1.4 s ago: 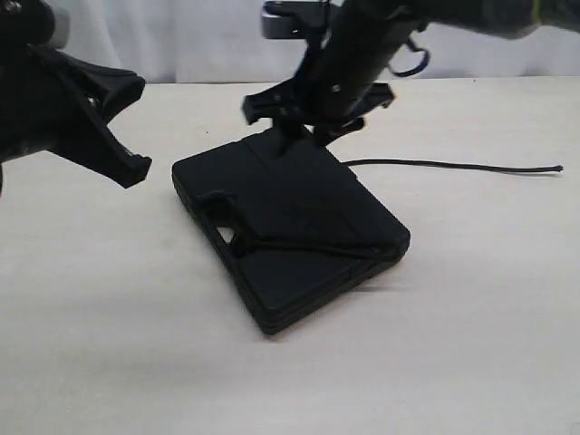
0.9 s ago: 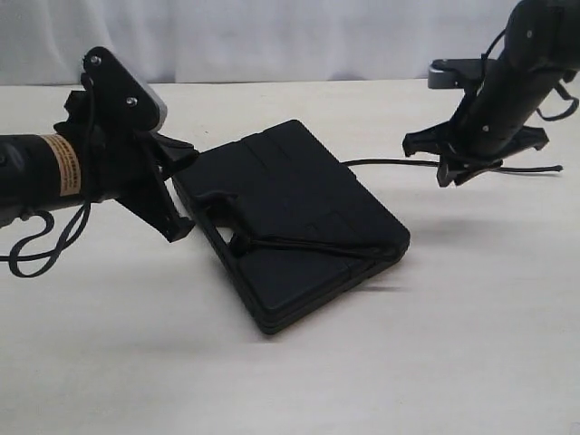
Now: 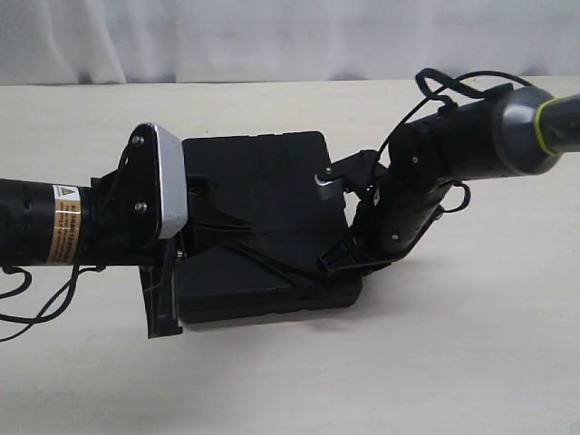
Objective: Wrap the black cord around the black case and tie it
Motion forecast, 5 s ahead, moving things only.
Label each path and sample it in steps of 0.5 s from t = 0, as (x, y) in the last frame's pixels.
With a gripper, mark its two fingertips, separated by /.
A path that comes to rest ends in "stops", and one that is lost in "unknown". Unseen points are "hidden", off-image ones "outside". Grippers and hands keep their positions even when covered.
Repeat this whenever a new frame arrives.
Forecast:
black cord: (337, 219) (337, 219) (337, 219) (337, 219) (337, 219) (337, 219) (337, 219) (340, 195) (343, 179) (344, 190) (344, 190)
robot's left gripper: (248, 235)/(248, 235) (247, 226)/(249, 262) (277, 258)/(273, 308) (237, 187)/(256, 217) (107, 48)/(135, 61) (200, 134)/(211, 160) (278, 230)/(263, 272) (283, 221)/(282, 223) (293, 154)/(294, 170) (293, 143)/(295, 174) (211, 72)/(229, 99)
robot's right gripper: (363, 268)/(365, 266) (409, 214)/(412, 213) (404, 216)/(407, 215) (394, 201)/(396, 200) (393, 201)/(396, 200) (393, 202)/(396, 201) (395, 206)/(398, 205) stops

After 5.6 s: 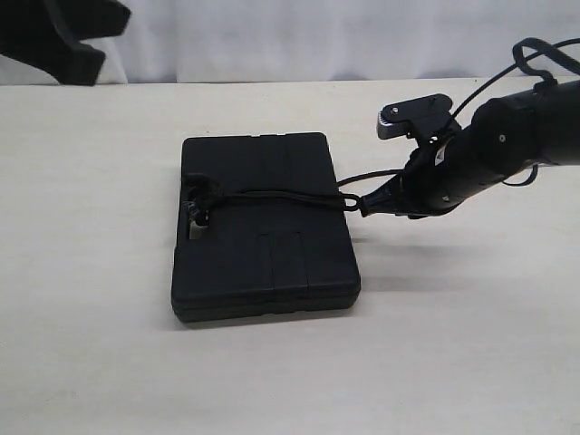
robot's left gripper: (117, 16)/(117, 16) outside outside outside outside outside outside outside outside outside outside

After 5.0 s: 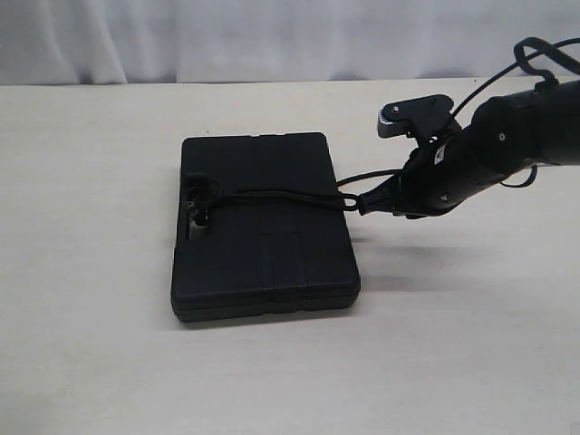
robot's left gripper: outside outside outside outside outside outside outside outside outside (77, 162)/(77, 162) outside
robot's right gripper: (395, 208)/(398, 207) (395, 208)/(398, 207) (395, 208)/(398, 207) (392, 199)/(395, 198) (393, 173)/(402, 170) (389, 176)/(408, 171) (386, 161)/(405, 156) (394, 158)/(413, 153) (392, 162)/(410, 157) (394, 173)/(413, 167) (398, 170)/(417, 165)

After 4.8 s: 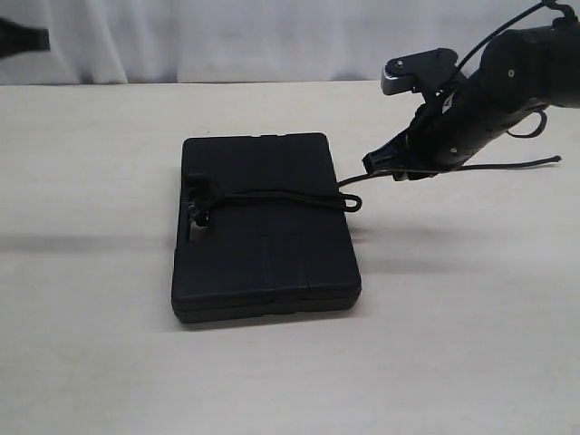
black cord: (344, 190) (344, 190) (344, 190) (344, 190) (344, 190) (337, 189) (325, 186) (318, 183) (319, 180) (319, 177) (319, 175)
robot's left gripper: (2, 35)/(2, 35) (89, 52)/(89, 52) (239, 147)/(239, 150) (260, 151)/(260, 169) (260, 147)/(263, 164) (260, 154)/(263, 171) (256, 194)/(257, 210) (299, 182)/(294, 209) (292, 190)/(289, 208) (291, 166)/(292, 185) (288, 144)/(292, 172)
robot's right gripper: (394, 173)/(413, 168) (433, 169)/(453, 166) (442, 162)/(473, 162) (506, 126)/(533, 146) (548, 148)/(569, 172) (519, 150)/(527, 156) (449, 147)/(451, 148) (443, 120)/(446, 120) stops

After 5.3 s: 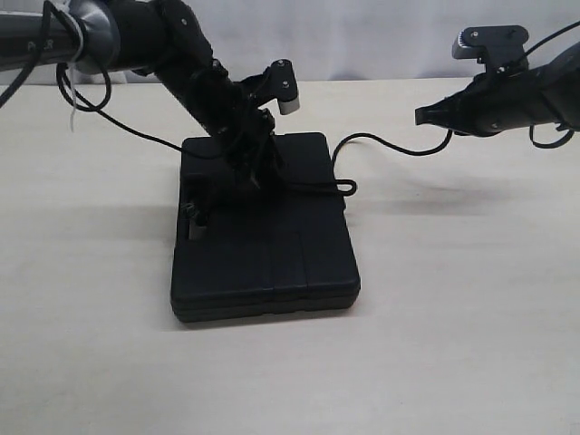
black case: (264, 226) (266, 224) (269, 221) (271, 218) (271, 218) (272, 218) (276, 217) stops
black cord: (319, 176) (311, 161) (300, 139) (292, 125) (293, 130) (293, 126) (297, 127) (295, 122) (290, 125) stops
robot's left gripper: (282, 170)/(285, 195) (288, 168)/(289, 169) (311, 128)/(312, 129) (301, 118)/(301, 118) (300, 123)/(301, 124) (292, 120)/(292, 121) (318, 120)/(318, 121) (311, 110)/(312, 110) (301, 117)/(302, 118) (304, 120)/(304, 120) (309, 121)/(310, 122)
robot's right gripper: (443, 120)/(446, 120) (443, 119)/(446, 119) (398, 127)/(400, 125) (365, 109)/(367, 106) (360, 104)/(363, 101) (356, 103)/(359, 100) (356, 100)/(359, 97) (350, 101)/(353, 98) (340, 104)/(343, 101) (379, 96)/(382, 93) (359, 96)/(362, 93)

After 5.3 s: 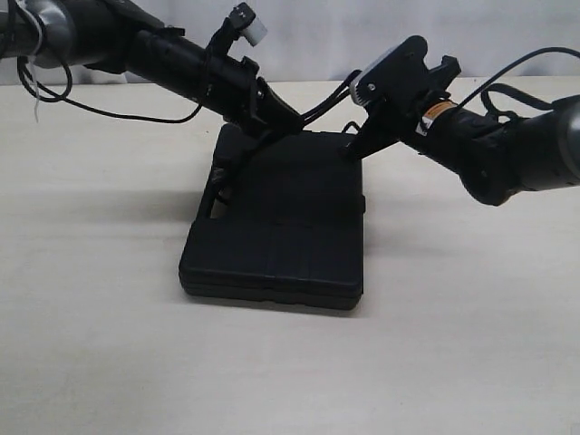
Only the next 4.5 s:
black cord: (294, 128) (293, 127) (292, 129) (292, 130) (292, 132) (293, 137) (297, 136) (297, 136) (297, 139) (296, 142)
robot's left gripper: (304, 127)/(305, 128) (303, 127)/(303, 128) (303, 122)/(309, 132) (307, 115)/(314, 138) (298, 123)/(307, 141) (311, 144)/(312, 146) stops
robot's right gripper: (357, 93)/(360, 90) (335, 102)/(338, 100) (335, 103)/(338, 100) (335, 103)/(338, 100) (334, 103)/(339, 99) (338, 117)/(358, 97) (367, 127)/(390, 111) (365, 136)/(388, 121) (355, 133)/(393, 110) (351, 140)/(358, 135)

